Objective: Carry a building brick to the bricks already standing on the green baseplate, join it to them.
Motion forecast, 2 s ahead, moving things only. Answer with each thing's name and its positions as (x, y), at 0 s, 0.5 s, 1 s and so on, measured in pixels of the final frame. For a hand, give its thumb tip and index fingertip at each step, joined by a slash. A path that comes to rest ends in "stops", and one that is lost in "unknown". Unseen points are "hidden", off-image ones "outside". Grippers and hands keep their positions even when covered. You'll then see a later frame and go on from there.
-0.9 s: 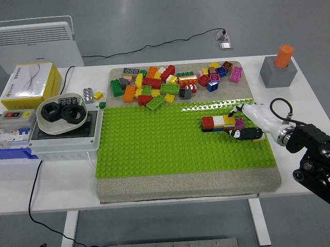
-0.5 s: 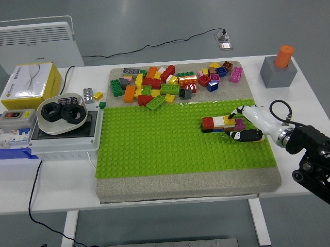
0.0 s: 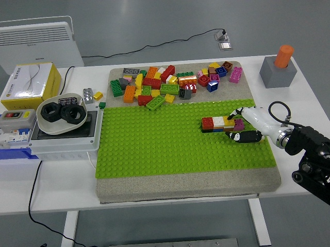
white and black robot hand: (226, 133)/(228, 119) (226, 124)/(227, 110) (250, 131)/(249, 115) (253, 135)/(254, 120) (254, 136)/(256, 123)

